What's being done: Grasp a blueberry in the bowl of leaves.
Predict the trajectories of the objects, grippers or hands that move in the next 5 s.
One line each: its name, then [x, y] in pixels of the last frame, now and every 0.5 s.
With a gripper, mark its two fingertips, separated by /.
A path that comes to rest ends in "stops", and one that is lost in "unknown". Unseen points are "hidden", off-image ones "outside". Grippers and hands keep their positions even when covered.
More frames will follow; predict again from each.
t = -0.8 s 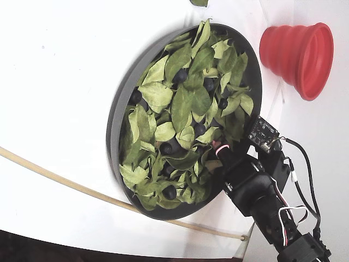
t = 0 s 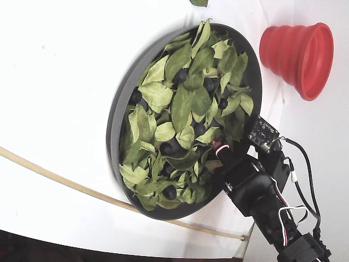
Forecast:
gripper: [223, 151]/[222, 149] [227, 150]/[226, 148] [236, 148]/[235, 146] [235, 149]/[234, 147] [238, 146]/[237, 144] [245, 144]/[243, 142] [245, 142]/[244, 140] [243, 137]/[242, 135] [237, 129]/[236, 125] [236, 120]/[235, 115] [233, 114]/[232, 108]

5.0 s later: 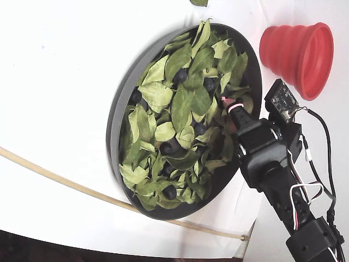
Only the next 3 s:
green leaf: [226, 81] [227, 80] [227, 79] [229, 77] [232, 75] [230, 79] [229, 81]
gripper: [233, 114]/[232, 108] [234, 108]/[233, 103] [233, 106]/[232, 100] [230, 106]/[229, 100] [224, 107]/[224, 103] [220, 110]/[220, 109] [222, 111]/[222, 109]

